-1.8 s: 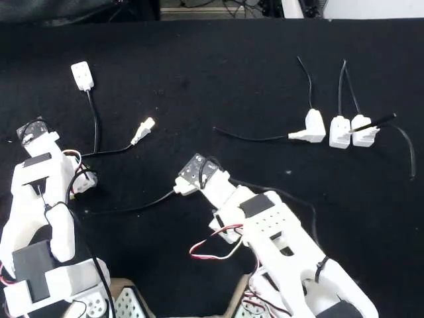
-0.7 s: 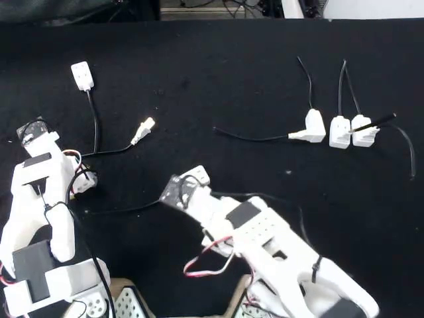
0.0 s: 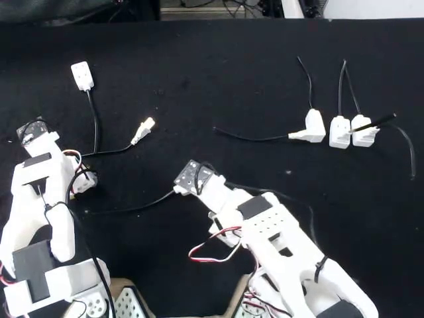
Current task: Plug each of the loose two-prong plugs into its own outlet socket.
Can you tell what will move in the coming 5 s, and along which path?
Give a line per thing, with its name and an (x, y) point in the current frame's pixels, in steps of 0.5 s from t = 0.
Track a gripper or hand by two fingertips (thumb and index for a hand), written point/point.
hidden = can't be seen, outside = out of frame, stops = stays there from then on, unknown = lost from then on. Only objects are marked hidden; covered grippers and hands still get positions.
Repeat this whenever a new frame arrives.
white two-prong plug with black cord: hidden hidden hidden hidden (148, 200) (153, 202) (158, 200) (162, 201) (162, 200) (160, 202) (156, 205)
left gripper: (72, 180)/(86, 176) (72, 180)/(86, 176) (82, 172)/(102, 166) (98, 169)/(121, 166) (112, 168)/(137, 167) (117, 168)/(143, 168) (117, 170)/(143, 169) (118, 171)/(144, 171) (118, 170)/(144, 170) (116, 170)/(142, 170) (115, 165)/(140, 163)
right gripper: (202, 200)/(209, 192) (205, 185)/(211, 176) (174, 192)/(182, 184) (156, 199)/(163, 189) (142, 205)/(150, 195) (146, 207)/(155, 196) (148, 204)/(158, 192) (153, 205)/(163, 194) (153, 203)/(163, 193) (150, 204)/(161, 194) (147, 207)/(157, 197)

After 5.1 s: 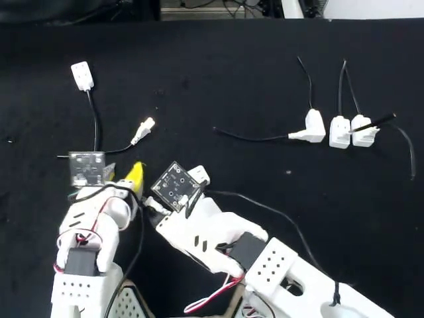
white two-prong plug with black cord: (156, 205) (157, 205) (159, 202) (162, 200) (164, 199) hidden hidden (205, 171) (204, 169) stops
left gripper: (115, 164)/(140, 162) (125, 164)/(150, 166) (124, 163)/(149, 164) (122, 161)/(147, 162) (115, 164)/(140, 164) (102, 167)/(127, 164) (95, 170)/(119, 164) stops
right gripper: (146, 208)/(156, 198) (147, 207)/(157, 197) (149, 205)/(160, 195) (151, 203)/(162, 193) (161, 195)/(172, 186) (178, 178)/(188, 171) (191, 168)/(201, 163) (198, 170)/(207, 165) (199, 169)/(208, 164) stops

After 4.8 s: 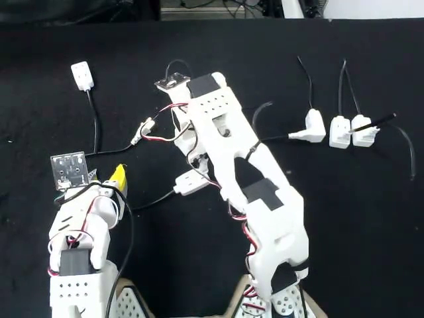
white outlet socket with black cord: (192, 181) (192, 181) (192, 181) (192, 181) (191, 181) (192, 179) (191, 180) (190, 183) (208, 174) (260, 148) (287, 123)
left gripper: (96, 170)/(121, 164) (96, 170)/(121, 164) (96, 170)/(121, 164) (96, 170)/(121, 164) (96, 170)/(121, 164) (96, 170)/(121, 164) (62, 175)/(85, 162) (58, 176)/(80, 162) stops
right gripper: (197, 166)/(207, 161) (199, 168)/(208, 163) (200, 169)/(209, 165) (200, 171)/(210, 166) (200, 173)/(210, 168) (199, 172)/(209, 167) (196, 178)/(202, 170) (196, 186)/(200, 176) (213, 179)/(217, 170) (260, 153)/(270, 149) (287, 126)/(298, 125)

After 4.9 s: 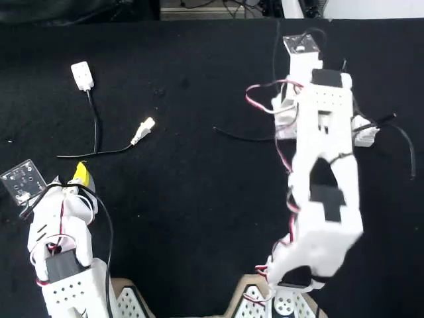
left gripper: (58, 176)/(80, 162) (58, 176)/(80, 162) (58, 176)/(81, 162) (60, 175)/(82, 162) (61, 175)/(83, 162) (61, 175)/(83, 162) (59, 170)/(82, 159) (56, 163)/(80, 154) (54, 156)/(77, 149) (54, 137)/(77, 132) (53, 107)/(75, 100)
right gripper: (287, 127)/(297, 125) (287, 123)/(298, 122) (288, 116)/(300, 116) (294, 95)/(310, 96) (285, 93)/(303, 92) (254, 119)/(269, 114) (234, 141)/(247, 135) (221, 161)/(234, 154) (209, 180)/(220, 172) (206, 184)/(217, 176) (206, 184)/(217, 176)

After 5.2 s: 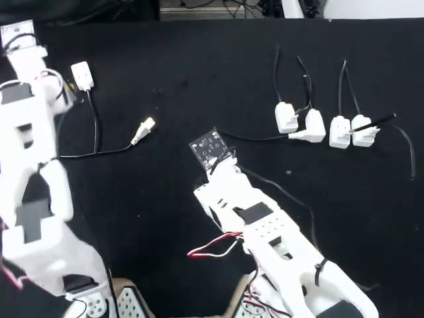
white outlet socket with black cord: (82, 76) (82, 76) hidden hidden hidden hidden hidden hidden hidden hidden (128, 202)
left gripper: (52, 92)/(74, 85) (68, 74)/(87, 67) (75, 71)/(94, 65) (78, 76)/(99, 70) (80, 77)/(100, 72) (80, 79)/(97, 75) (79, 93)/(96, 89) (79, 120)/(96, 117) (78, 147)/(96, 144) (94, 182)/(112, 184) (117, 204)/(135, 209)
human hand: outside (23, 293)/(0, 270) (43, 286)/(13, 253) (55, 290)/(23, 252) (48, 285)/(2, 264) (28, 308)/(0, 289) outside outside outside outside outside

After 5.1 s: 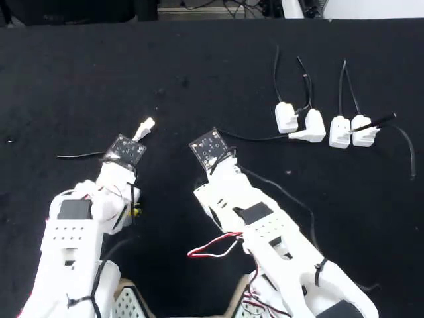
white outlet socket with black cord: (128, 202) (124, 205) (129, 207) (134, 209) (135, 209) (132, 208) (128, 206) (128, 206) (128, 206) (129, 207) (131, 209)
left gripper: (121, 207)/(139, 213) (96, 195)/(113, 197) (100, 200)/(114, 202) (104, 204)/(115, 207) (116, 241)/(123, 246) (102, 236)/(108, 241) (82, 224)/(89, 229) (83, 210)/(92, 214) (104, 198)/(115, 202) (118, 189)/(132, 193) (131, 186)/(148, 191)

